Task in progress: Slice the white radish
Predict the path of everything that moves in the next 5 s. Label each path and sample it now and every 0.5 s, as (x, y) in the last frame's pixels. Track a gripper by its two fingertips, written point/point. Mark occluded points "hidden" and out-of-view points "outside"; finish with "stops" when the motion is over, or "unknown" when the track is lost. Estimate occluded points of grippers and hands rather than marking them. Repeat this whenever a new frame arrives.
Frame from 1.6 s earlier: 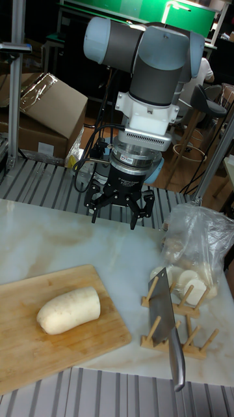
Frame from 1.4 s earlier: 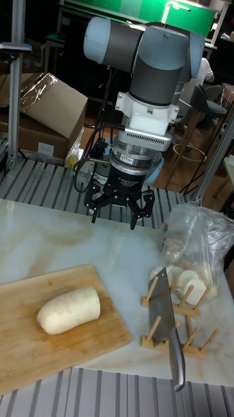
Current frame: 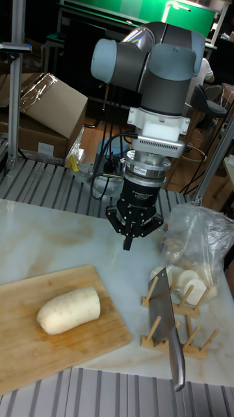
black two-finger gripper: (125, 249)/(128, 250) (123, 250)/(126, 250) (121, 250)/(124, 251) (119, 250)/(122, 251) (128, 257)/(131, 258) (137, 264)/(140, 265) (144, 269)/(148, 271) (152, 276)/(160, 278) (161, 283)/(173, 286) (167, 291)/(181, 294) (170, 302)/(183, 305)

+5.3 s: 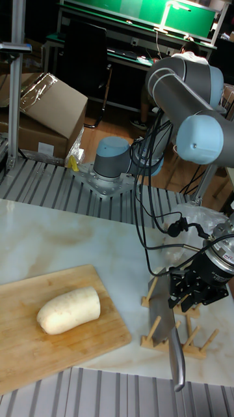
black two-finger gripper: (171, 308)/(184, 311) (168, 311)/(181, 315) (167, 313)/(180, 317) (167, 311)/(180, 314) (166, 312)/(179, 315) (164, 317)/(176, 320) (162, 323)/(173, 325) (161, 324)/(172, 326) stops

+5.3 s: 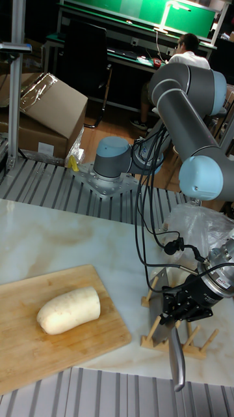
steel cleaver knife: (167, 327) (167, 327) (167, 327) (167, 327) (167, 327) (171, 321) (175, 313) (180, 306) (185, 284) (171, 286) (158, 287)
black two-finger gripper: (162, 324)/(170, 325) (162, 323)/(169, 324) (162, 321)/(167, 323) (162, 320)/(166, 321) (162, 320)/(166, 321) (166, 313)/(170, 315) (171, 306)/(174, 307) (175, 298)/(179, 299) (178, 276)/(181, 277) (163, 278)/(167, 278) (149, 279)/(153, 279)

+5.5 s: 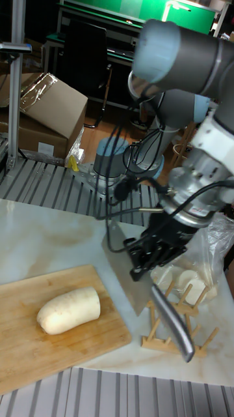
steel cleaver knife: (145, 289) (128, 291) (112, 293) (109, 297) (109, 302) (107, 301) (106, 301) (105, 301) (103, 301) (104, 298) (103, 295)
black two-finger gripper: (135, 281)/(138, 280) (117, 284)/(121, 283) (100, 287)/(104, 286) (98, 292)/(101, 291) (99, 297)/(102, 296) (98, 296)/(101, 295) (96, 296)/(100, 295) (95, 296)/(98, 295) (94, 296)/(97, 295) (94, 293)/(98, 292) (94, 291)/(97, 290)

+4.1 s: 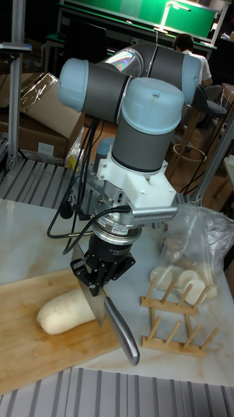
steel cleaver knife: (103, 301) (104, 298) (103, 295) (103, 294) (102, 294) stops
black two-finger gripper: (94, 296)/(97, 295) (95, 293)/(98, 292) (94, 291)/(97, 289) (94, 290)/(97, 289) (93, 290)/(96, 289) stops

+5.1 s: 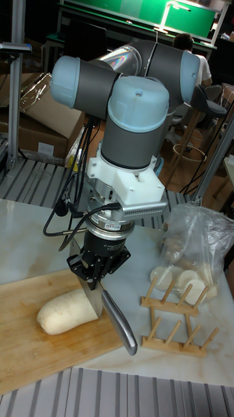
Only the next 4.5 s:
steel cleaver knife: (101, 294) (101, 294) (101, 295) (100, 296) (100, 297) (100, 298) (100, 299) (100, 299) stops
black two-finger gripper: (91, 290)/(95, 289) (91, 291)/(95, 289) (91, 291)/(95, 290) (91, 292)/(95, 291) (91, 293)/(94, 292) (91, 294)/(94, 293) (91, 294)/(94, 293) stops

